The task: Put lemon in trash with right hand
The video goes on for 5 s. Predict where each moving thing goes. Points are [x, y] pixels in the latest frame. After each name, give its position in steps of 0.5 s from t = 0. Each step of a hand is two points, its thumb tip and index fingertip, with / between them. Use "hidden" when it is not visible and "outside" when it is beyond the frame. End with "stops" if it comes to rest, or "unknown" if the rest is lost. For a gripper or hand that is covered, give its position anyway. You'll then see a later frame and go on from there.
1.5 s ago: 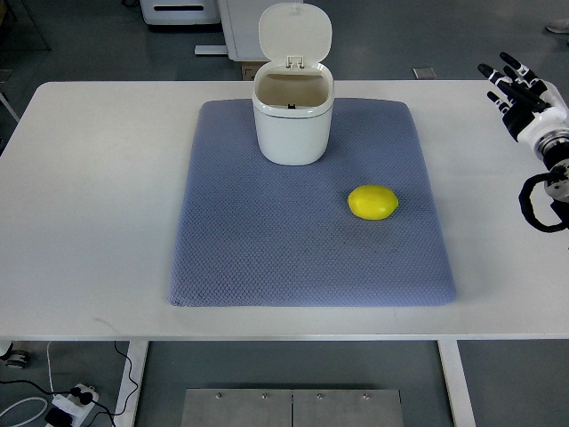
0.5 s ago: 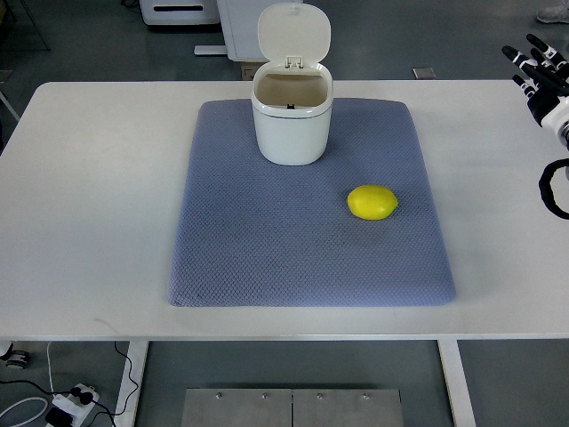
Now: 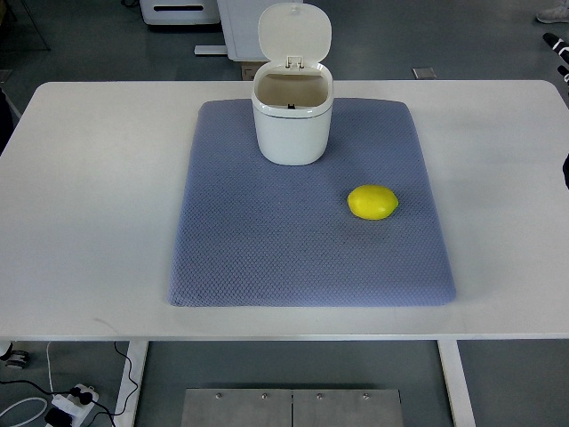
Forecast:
yellow lemon: [373, 202] [373, 202] [373, 202] [373, 202] [373, 202] [373, 202] [373, 202] [373, 202] [373, 203] [370, 199] [390, 181]
black and white robot hand: [545, 36]/[567, 25] [520, 72]/[541, 51] [495, 109]/[512, 77] [470, 147]/[483, 106] [444, 190]/[450, 144] [412, 212]/[411, 166] [387, 216]/[386, 170] [370, 227]/[369, 181] [367, 225]/[365, 181] [361, 213]/[359, 179] [381, 193]/[380, 161]

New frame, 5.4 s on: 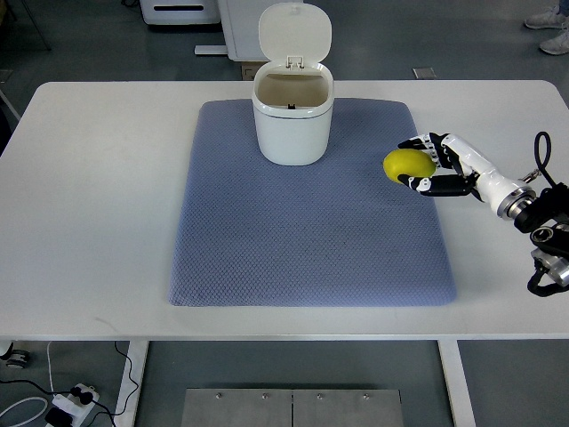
yellow lemon: [409, 166] [446, 97] [468, 65] [412, 63] [355, 62] [303, 57] [284, 64] [288, 63] hidden hidden hidden
black and white robot hand: [399, 178]/[399, 146] [436, 107]/[439, 76] [458, 73]/[461, 42] [401, 72]/[404, 40] [344, 70]/[346, 39] [293, 66]/[293, 34] [273, 73]/[274, 42] [277, 76]/[278, 41] [277, 85]/[279, 40] [293, 93]/[295, 43] [346, 110]/[345, 63]

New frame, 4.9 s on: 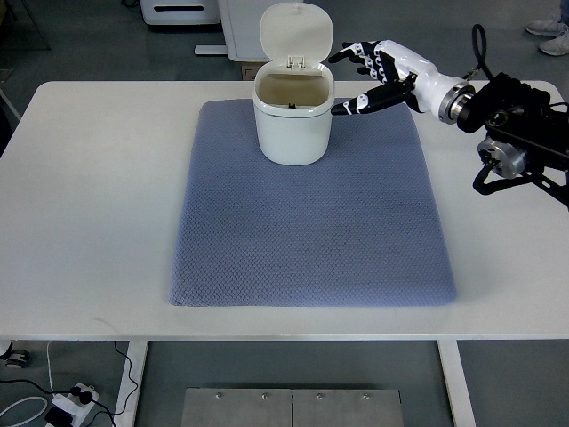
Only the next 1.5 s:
black and white robot hand: [333, 110]/[329, 61] [397, 108]/[407, 73] [455, 105]/[477, 85] [433, 114]/[453, 100]

